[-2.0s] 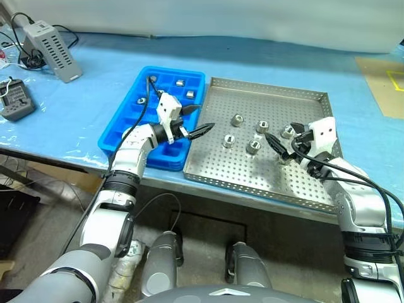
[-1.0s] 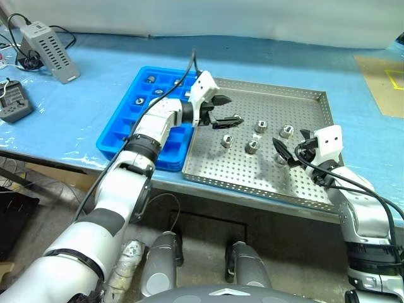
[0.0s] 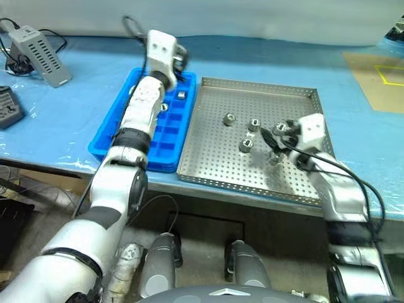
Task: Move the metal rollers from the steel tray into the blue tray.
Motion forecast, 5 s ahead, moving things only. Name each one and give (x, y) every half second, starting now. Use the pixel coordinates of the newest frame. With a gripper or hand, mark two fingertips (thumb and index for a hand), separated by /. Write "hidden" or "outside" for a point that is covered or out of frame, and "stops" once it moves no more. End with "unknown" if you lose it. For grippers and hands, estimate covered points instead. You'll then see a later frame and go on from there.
metal roller: (179, 61) hidden hidden (146, 109) hidden (117, 125) (110, 129) (105, 131) (100, 134) (105, 132) hidden
metal roller: (246, 145) hidden hidden hidden hidden (244, 143) (239, 141) (234, 141) (230, 114) (210, 86) (175, 98)
metal roller: (229, 119) hidden (264, 121) hidden hidden (227, 117) (222, 116) hidden hidden (218, 116) (231, 117)
metal roller: (254, 125) (291, 133) (288, 131) (285, 132) (274, 128) (252, 123) (246, 121) (241, 121) (236, 120) (240, 121) hidden
metal roller: (279, 129) (318, 143) (314, 140) (312, 140) (300, 135) (278, 126) (270, 124) (265, 123) (260, 122) (267, 124) (280, 128)
metal roller: (276, 155) hidden (311, 162) hidden hidden (275, 152) (269, 149) (264, 148) (260, 146) (263, 148) hidden
left gripper: (179, 53)/(184, 64) (135, 111)/(144, 114) (134, 98)/(143, 101) (145, 104)/(154, 108) (165, 94)/(185, 99) (217, 100)/(237, 104) (211, 114)/(225, 117) (232, 120)/(252, 126) (228, 103)/(247, 108) (209, 82)/(224, 84) (172, 94)/(185, 95)
right gripper: (261, 128)/(287, 121) (217, 125)/(234, 112) (210, 129)/(227, 115) (214, 132)/(232, 119) (236, 127)/(259, 118) (275, 121)/(306, 119) (287, 132)/(320, 131) (291, 140)/(326, 140) (274, 128)/(305, 127) (248, 118)/(275, 114) (230, 118)/(254, 112)

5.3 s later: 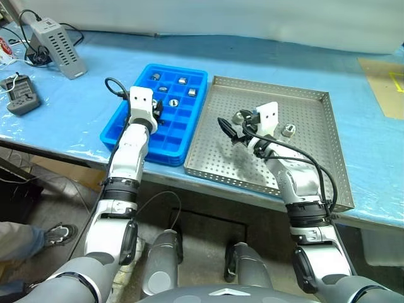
metal roller: hidden hidden hidden (107, 129) (137, 111) (176, 88) (133, 103) (109, 109) (120, 106) (143, 99) hidden
metal roller: (154, 105) (146, 109) (137, 114) (129, 118) (117, 124) (102, 131) (63, 154) (43, 169) (54, 162) (78, 147) (123, 127)
metal roller: (238, 118) (233, 118) (225, 117) (218, 116) hidden hidden (158, 122) (143, 126) hidden hidden hidden
metal roller: hidden hidden hidden (242, 120) (231, 119) (218, 118) hidden (205, 105) (204, 97) (198, 89) (201, 97)
metal roller: (288, 130) (283, 129) (275, 126) (267, 123) (255, 120) (242, 117) (207, 115) (208, 105) (208, 89) (203, 77) (207, 85)
metal roller: hidden hidden hidden (266, 148) (256, 145) (244, 142) (210, 137) (197, 136) (207, 137) (225, 139) hidden
left gripper: (150, 101)/(161, 102) (166, 103)/(178, 104) (188, 102)/(202, 104) (210, 102)/(225, 104) (208, 110)/(222, 112) (203, 111)/(217, 112) (193, 111)/(208, 116) (199, 103)/(211, 107) (201, 88)/(211, 92) (198, 76)/(206, 80) (198, 84)/(204, 88)
right gripper: (218, 118)/(241, 110) (231, 120)/(255, 114) (249, 123)/(276, 119) (267, 126)/(297, 125) (283, 131)/(318, 133) (299, 136)/(336, 141) (319, 139)/(360, 147) (313, 140)/(354, 146) (281, 128)/(315, 129) (244, 111)/(270, 107) (225, 93)/(237, 88)
human hand: outside outside outside (93, 121)/(105, 119) (132, 114)/(141, 107) (173, 92)/(179, 84) (85, 90)/(92, 83) outside outside outside outside

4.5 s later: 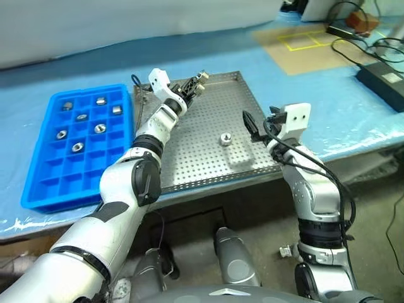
metal roller: (143, 99) hidden hidden hidden (210, 90) (211, 90) (212, 90) (213, 89) (213, 90) (213, 90) (220, 90)
metal roller: (78, 147) (123, 127) (147, 114) (144, 114) hidden hidden hidden (146, 112) (146, 112) (146, 112) (153, 110)
metal roller: hidden hidden hidden hidden (232, 119) (232, 119) hidden hidden hidden hidden (241, 119)
metal roller: (198, 89) (201, 97) (205, 104) (208, 102) (186, 88) (171, 81) hidden hidden hidden hidden (134, 116)
metal roller: (203, 77) (207, 85) (212, 92) (216, 91) (257, 75) (251, 79) (213, 94) (206, 98) (200, 102) (193, 105) (170, 112)
metal roller: (225, 139) hidden hidden hidden (279, 157) hidden hidden hidden hidden hidden (290, 160)
left gripper: (198, 76)/(206, 80) (198, 84)/(204, 88) (202, 90)/(207, 94) (205, 86)/(211, 91) (180, 77)/(185, 81) (164, 71)/(169, 75) (152, 74)/(159, 79) (126, 94)/(137, 97) (125, 102)/(137, 106) (139, 97)/(151, 105) (102, 104)/(118, 107)
right gripper: (244, 111)/(270, 107) (225, 93)/(237, 88) (216, 84)/(219, 77) (218, 86)/(223, 78) (257, 77)/(266, 69) (249, 82)/(258, 73) (211, 94)/(215, 87) (202, 99)/(205, 93) (195, 103)/(199, 97) (189, 105)/(193, 100) (164, 114)/(172, 108)

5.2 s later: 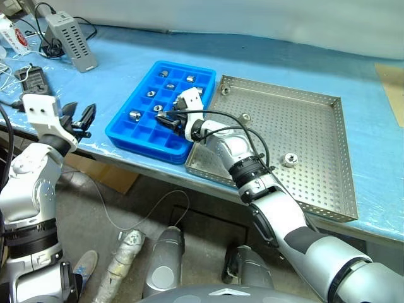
metal roller: (225, 90) (242, 92) (250, 94) hidden hidden hidden (175, 93) (162, 95) (147, 108) (146, 152) hidden
metal roller: (158, 109) hidden (183, 105) (124, 119) (119, 122) (118, 123) (112, 126) (96, 133) (79, 142) (72, 146) (81, 140)
metal roller: (244, 119) (260, 122) (268, 124) (211, 117) (206, 117) (206, 117) hidden hidden hidden hidden (189, 99)
metal roller: (134, 116) (151, 111) (160, 109) (99, 131) (95, 134) (94, 136) (87, 139) (72, 149) (53, 161) (47, 166) (67, 153)
metal roller: (162, 116) (155, 122) (167, 128) (112, 150) (109, 152) (109, 154) (103, 157) (89, 166) (73, 177) (68, 182) (76, 176)
metal roller: (290, 160) (306, 168) (311, 169) (259, 148) (253, 146) (254, 146) (248, 145) (236, 142) (222, 139) (218, 138) (226, 140)
left gripper: (76, 103)/(95, 104) (59, 118)/(79, 117) (134, 93)/(150, 95) (195, 80)/(208, 85) (195, 106)/(207, 109) (198, 104)/(211, 106) (204, 109)/(218, 111) (193, 111)/(208, 113) (174, 114)/(193, 117) (184, 110)/(197, 113) (184, 97)/(195, 100)
right gripper: (155, 117)/(164, 112) (148, 122)/(160, 115) (187, 95)/(205, 93) (264, 100)/(292, 99) (278, 105)/(307, 106) (274, 108)/(302, 108) (280, 111)/(308, 112) (287, 115)/(317, 118) (300, 119)/(330, 124) (297, 120)/(326, 124) (251, 110)/(275, 107)
human hand: outside outside outside outside outside outside (90, 66)/(101, 65) (146, 83)/(150, 78) (145, 110)/(149, 103) (124, 142)/(134, 136) (49, 105)/(71, 98)

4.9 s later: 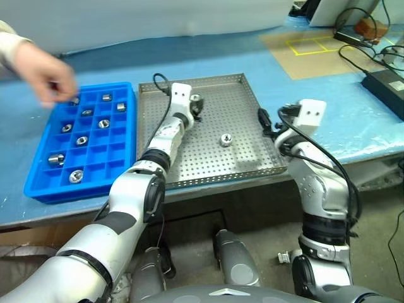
metal roller: hidden (203, 141) (200, 140) (198, 140) (198, 140) (194, 141) (192, 124) (189, 107) (190, 96) (192, 114) (183, 119)
metal roller: (81, 140) hidden hidden hidden hidden hidden hidden hidden (152, 110) (161, 108) hidden
metal roller: (196, 100) (163, 96) (143, 106) (146, 116) hidden (150, 131) (153, 130) (155, 129) (161, 128) (169, 126) (162, 128)
metal roller: (56, 159) (111, 130) hidden hidden (118, 122) hidden hidden hidden (129, 118) (138, 115) (129, 119)
metal roller: (76, 176) hidden hidden hidden hidden (127, 143) (130, 141) (133, 140) (139, 137) (147, 134) hidden
metal roller: (226, 140) hidden hidden (276, 151) (276, 151) hidden hidden hidden (283, 156) (290, 159) (275, 146)
left gripper: (190, 97)/(202, 100) (158, 95)/(168, 99) (138, 105)/(151, 107) (141, 114)/(155, 117) (148, 107)/(169, 112) (149, 72)/(170, 80) (124, 74)/(148, 79) (100, 76)/(125, 78) (78, 81)/(105, 79) (84, 83)/(111, 81) (106, 78)/(131, 79)
right gripper: (259, 109)/(285, 106) (216, 114)/(237, 110) (204, 119)/(225, 113) (198, 122)/(218, 117) (201, 121)/(222, 116) (199, 127)/(218, 117) (192, 115)/(210, 106) (186, 103)/(202, 96) (182, 96)/(196, 88) (187, 96)/(201, 87) (198, 100)/(212, 92)

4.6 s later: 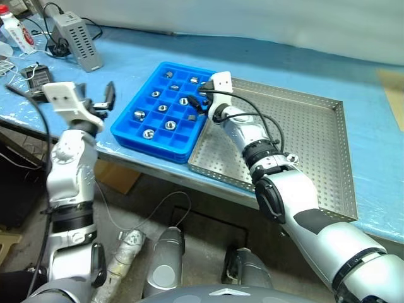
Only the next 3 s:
metal roller: (192, 117) (181, 119) (169, 121) (164, 122) (175, 121) (186, 119) (192, 117)
metal roller: (170, 126) (159, 129) (148, 132) (143, 134) (153, 131) (164, 128) (170, 126)
metal roller: (140, 115) (126, 120) (113, 124) hidden hidden hidden hidden
metal roller: (292, 160) (271, 143) (250, 126) (217, 107) (203, 121) (189, 135) (178, 144)
left gripper: (85, 83)/(112, 81) (111, 77)/(136, 79) (138, 70)/(160, 76) (148, 70)/(169, 81) (143, 73)/(164, 83) (138, 76)/(160, 85) (151, 76)/(175, 85)
right gripper: (188, 96)/(202, 86) (200, 102)/(215, 93) (212, 107)/(227, 100) (206, 108)/(222, 102) (199, 110)/(213, 101) (191, 112)/(204, 100) (205, 104)/(219, 92)

